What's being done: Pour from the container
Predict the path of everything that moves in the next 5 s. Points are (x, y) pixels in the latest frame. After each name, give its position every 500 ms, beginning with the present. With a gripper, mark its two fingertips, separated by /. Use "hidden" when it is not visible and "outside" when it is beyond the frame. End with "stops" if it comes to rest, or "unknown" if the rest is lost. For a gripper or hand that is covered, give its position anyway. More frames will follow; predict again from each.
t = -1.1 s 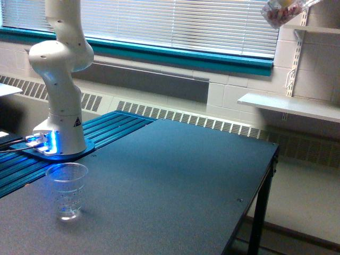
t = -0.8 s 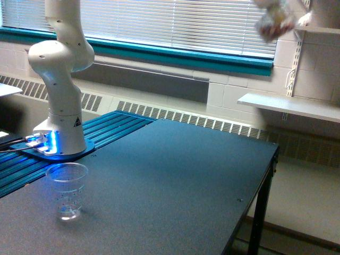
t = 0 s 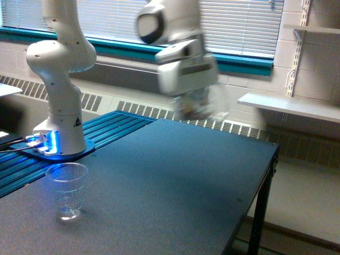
clear plastic cup: (199, 105) (140, 125) (129, 121) (100, 126) (75, 132) (60, 139) (63, 141) (66, 142) (69, 142) (67, 145) (65, 148)
red and white beans: (192, 112) (134, 133) (123, 129) (96, 131) (71, 132) (57, 136) (61, 140) (66, 142) (70, 144) (68, 160) (65, 205)
gripper: (196, 108)/(197, 107) (133, 127)/(136, 127) (123, 122)/(126, 122) (95, 127)/(98, 127) (71, 130)/(74, 130) (56, 135)/(60, 135) (58, 137)/(62, 137) (64, 139)/(67, 139) (68, 137)/(71, 137) (66, 140)/(70, 140) (64, 142)/(67, 141)

